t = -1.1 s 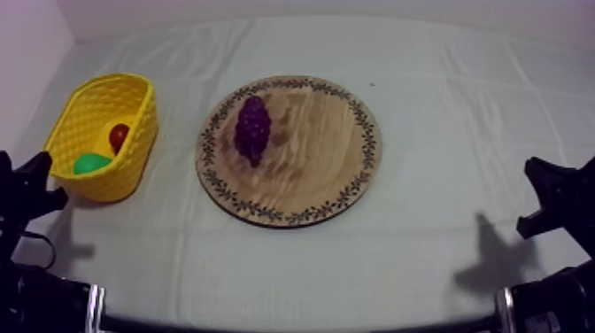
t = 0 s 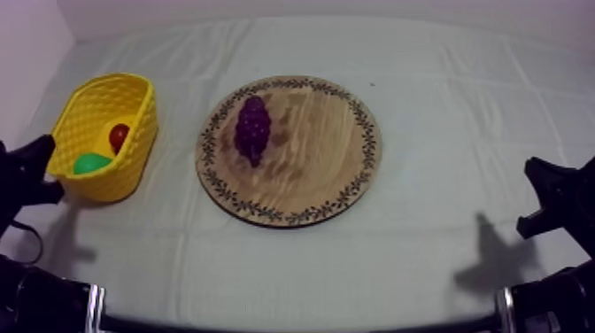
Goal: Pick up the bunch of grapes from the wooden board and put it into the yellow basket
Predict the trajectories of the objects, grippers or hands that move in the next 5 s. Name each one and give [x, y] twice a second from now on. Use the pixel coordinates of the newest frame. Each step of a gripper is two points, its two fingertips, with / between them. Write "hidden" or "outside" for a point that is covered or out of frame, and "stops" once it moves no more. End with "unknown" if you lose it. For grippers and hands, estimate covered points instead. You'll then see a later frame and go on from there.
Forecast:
robot's left gripper: [56, 144]/[56, 144] [45, 76]/[45, 76] [96, 32]/[96, 32] outside [246, 41]/[246, 41] [253, 75]/[254, 76] [217, 72]/[269, 77] [203, 76]/[267, 79] [209, 109]/[268, 115] [226, 122]/[283, 127] [234, 127]/[284, 134]

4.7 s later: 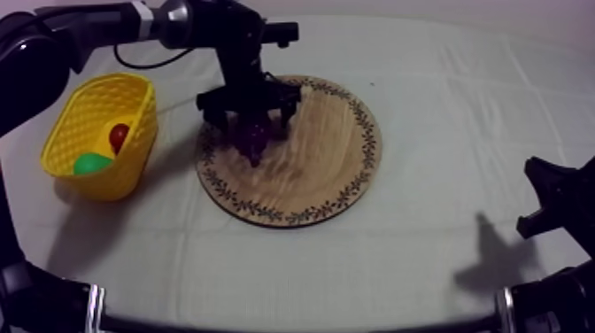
purple bunch of grapes: [253, 129] [253, 129] [245, 124] [183, 107] [126, 105] [85, 109] [96, 126] [107, 142] stops
small red fruit: [121, 139] [121, 139] [121, 139] [121, 139] [121, 139] [121, 138] [119, 133] [118, 128] [119, 123] stops
robot's left gripper: [229, 125]/[285, 132] [239, 129]/[278, 136] [239, 117]/[270, 123] [181, 99]/[214, 106] [105, 74]/[137, 79] [79, 108]/[110, 111] [79, 141]/[109, 146] [68, 135]/[119, 140] [67, 83]/[77, 82] [47, 109]/[54, 107] [50, 160]/[57, 159]

